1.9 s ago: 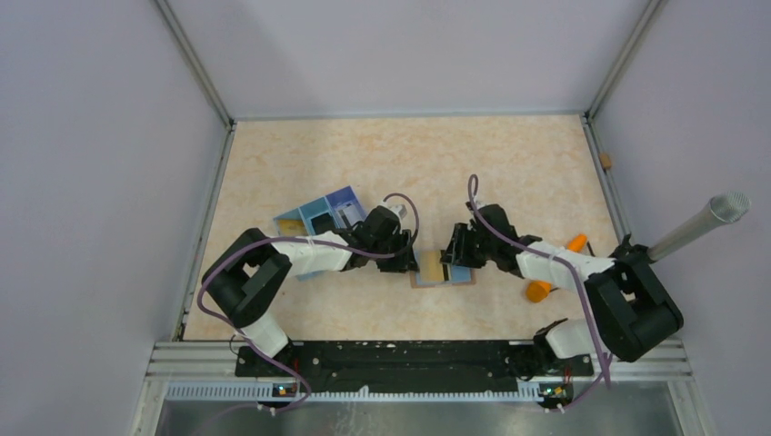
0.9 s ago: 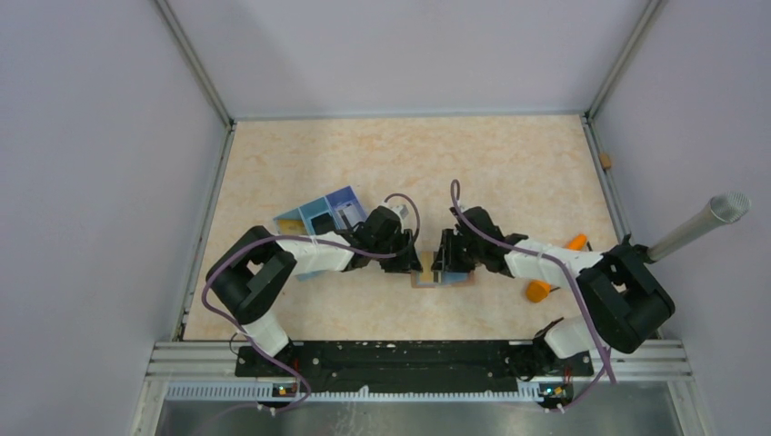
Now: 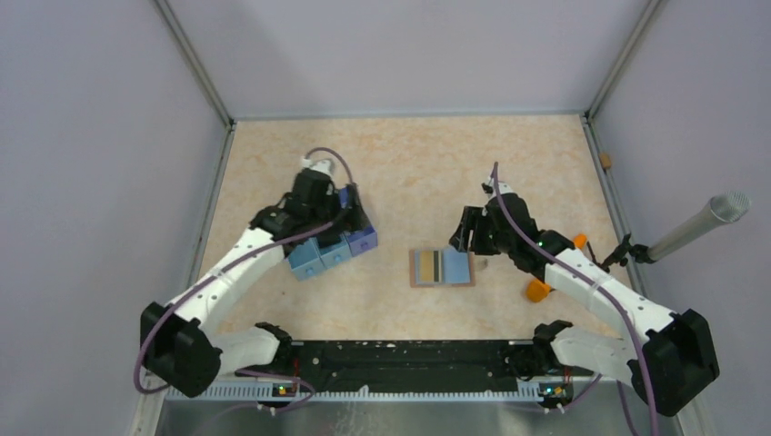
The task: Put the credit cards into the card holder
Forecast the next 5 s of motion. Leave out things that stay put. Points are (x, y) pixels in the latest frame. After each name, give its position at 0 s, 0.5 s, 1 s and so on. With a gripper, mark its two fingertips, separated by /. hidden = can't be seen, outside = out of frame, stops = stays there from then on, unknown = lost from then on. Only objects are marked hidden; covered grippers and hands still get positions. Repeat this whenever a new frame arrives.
gold credit card: hidden (292, 228) (292, 228) (292, 228) (289, 229) (293, 232) (334, 245) (375, 258) (402, 275) (412, 277) (416, 265)
robot's left gripper: (333, 227)/(366, 221) (254, 236)/(285, 219) (265, 242)/(294, 225) (262, 243)/(287, 228) (265, 238)/(279, 230) (271, 230)/(272, 229) (273, 224)/(273, 224) (363, 232)/(363, 232) (398, 278)/(398, 278) (399, 266)/(408, 278) (407, 255)/(411, 258)
robot's right gripper: (452, 241)/(471, 242) (453, 247)/(473, 248) (451, 251)/(470, 251) (449, 254)/(467, 254) (449, 253)/(466, 253) (449, 253)/(466, 254) (450, 254)/(468, 254) (437, 258)/(451, 251) (418, 283)/(422, 275) (411, 281)/(411, 280) (417, 265)/(417, 264)

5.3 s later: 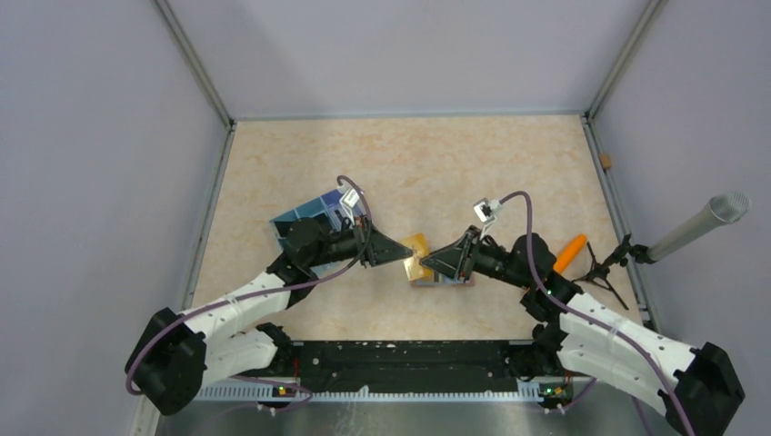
gold credit card: (418, 258) (425, 261) (435, 271) (437, 275) (439, 272) (441, 270) (442, 267) (439, 263) (440, 265) stops
robot's left gripper: (412, 251)/(412, 251) (424, 253)/(424, 253) (435, 268)/(435, 268) (436, 271)/(436, 271) (438, 269)/(438, 269) (439, 265)/(439, 265) (440, 260)/(440, 260) (437, 256)/(437, 256) (438, 261)/(438, 261) stops
robot's right gripper: (421, 258)/(423, 255) (473, 255)/(497, 260) (482, 262)/(494, 264) (486, 260)/(488, 261) stops

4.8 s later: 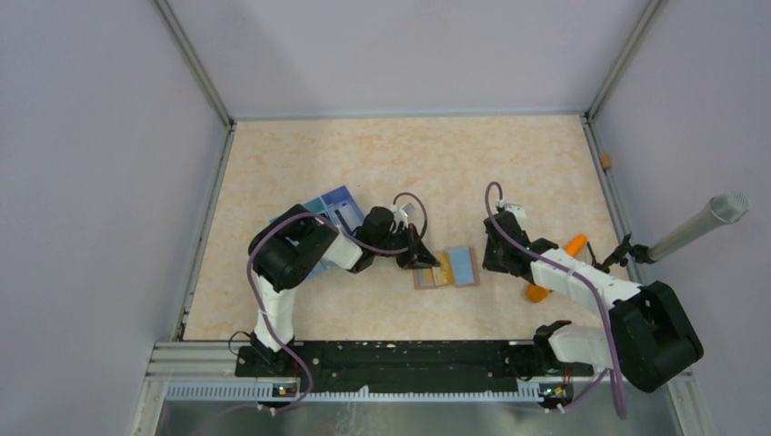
gold credit card: (442, 269) (443, 269) (449, 268) (451, 267) (452, 267) (453, 269) (460, 270) (467, 270) (465, 260) hidden hidden
robot's left gripper: (439, 264)/(439, 264) (441, 264)/(441, 264) (449, 263)/(449, 263) (444, 259)/(455, 256) (429, 255)/(448, 253) (437, 266)/(455, 262) (451, 269)/(467, 264) (458, 267)/(474, 262) (430, 256)/(451, 255) (402, 274)/(423, 271) (397, 269)/(420, 265)
robot's right gripper: (488, 261)/(490, 261) (489, 261)/(490, 261) (489, 261)/(490, 261) (491, 261)/(492, 262) (492, 262)/(493, 262) (493, 262)/(494, 262) (492, 261)/(494, 261) (494, 259)/(495, 259) (476, 240)/(477, 240) (438, 255)/(439, 255) (417, 251)/(440, 250)

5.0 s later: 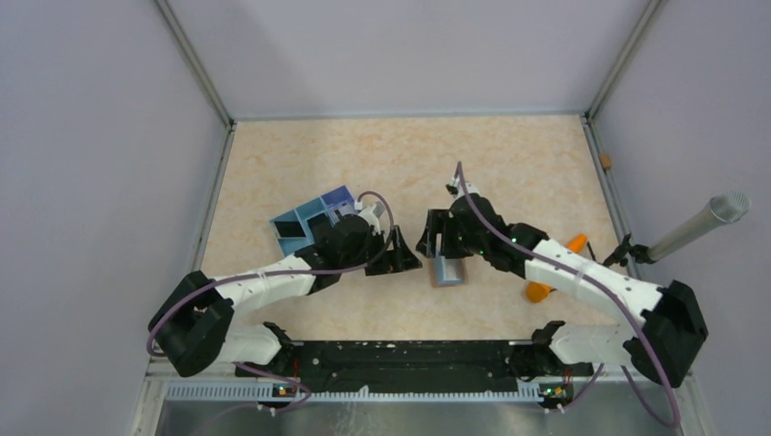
brown leather card holder: (449, 266) (455, 264) (453, 264) (444, 265) (444, 266) (447, 270) (447, 268) (447, 247) (449, 224) (442, 229) hidden
robot's left gripper: (397, 267)/(421, 264) (404, 259)/(429, 256) (406, 264)/(430, 260) (414, 256)/(440, 253) (422, 259)/(442, 260) (432, 265)/(440, 266) (435, 267)/(439, 267) (417, 248)/(444, 249) (428, 209)/(457, 205) (427, 218)/(455, 212) (429, 223)/(436, 220)
robot's right gripper: (419, 246)/(442, 245) (489, 241)/(507, 247) (469, 261)/(484, 264) (449, 266)/(466, 268) (445, 264)/(459, 267) (450, 273)/(462, 278) (449, 279)/(454, 281) (451, 249)/(452, 249) (455, 236)/(456, 236) (447, 236)/(448, 236) (437, 241)/(438, 240)

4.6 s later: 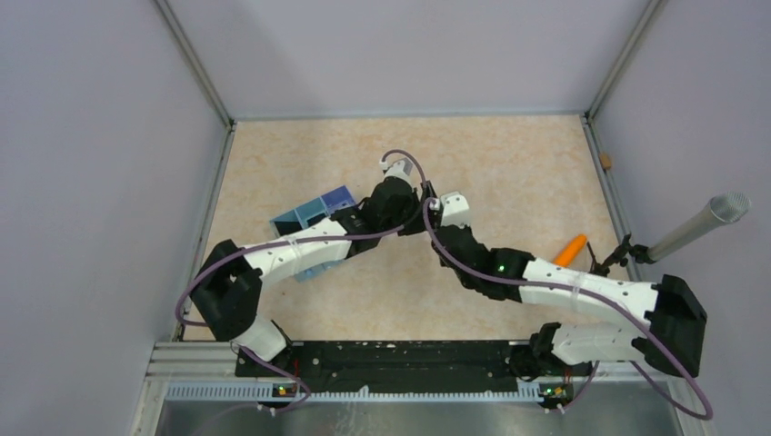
brown leather card holder: hidden hidden hidden (400, 221) (404, 239) (406, 237) (406, 232) (407, 236) (405, 242) (403, 246) (401, 252)
robot's left gripper: (425, 222)/(450, 216) (429, 225)/(431, 224) (408, 212)/(410, 211) (389, 216)/(391, 216) (401, 229)/(403, 230) (398, 228)/(408, 234) (396, 235)/(410, 235) (407, 240)/(407, 240) (404, 245)/(405, 245) (405, 247)/(406, 246) (406, 253)/(409, 252)
robot's right gripper: (443, 237)/(445, 237) (434, 244)/(436, 243) (425, 244)/(455, 234) (432, 231)/(455, 224) (410, 255)/(421, 247) (411, 253)/(411, 252) (411, 249)/(412, 248) (416, 252)/(427, 247) (427, 245)/(433, 243) (417, 249)/(422, 247) (410, 255)/(414, 253)

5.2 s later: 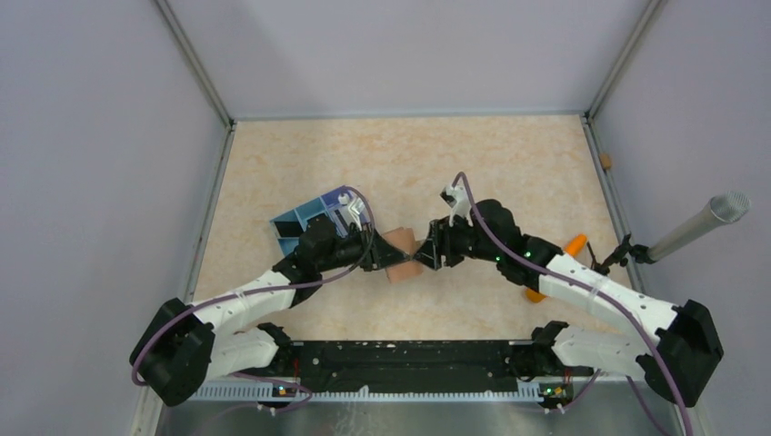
brown leather card holder: (401, 254) (411, 270) (417, 276) (420, 278) (420, 278) (418, 274) (415, 268) (413, 265) (411, 264) (404, 264) (399, 264)
robot's left gripper: (407, 257)/(409, 257) (420, 278)/(421, 280) (424, 284)/(424, 286) (422, 271)/(425, 283) (413, 274)/(417, 288) (415, 282)/(415, 283) (409, 275)/(409, 275) (408, 274)/(409, 274) (407, 273)/(407, 273) (396, 272)/(397, 272) (396, 273)/(397, 273)
robot's right gripper: (413, 254)/(427, 247) (412, 261)/(422, 250) (416, 270)/(417, 269) (422, 267)/(423, 265) (423, 267)/(423, 266) (422, 266)/(426, 260) (439, 266)/(450, 260) (445, 262)/(448, 261) (442, 262)/(443, 262) (435, 266)/(435, 266) (428, 269)/(436, 268)

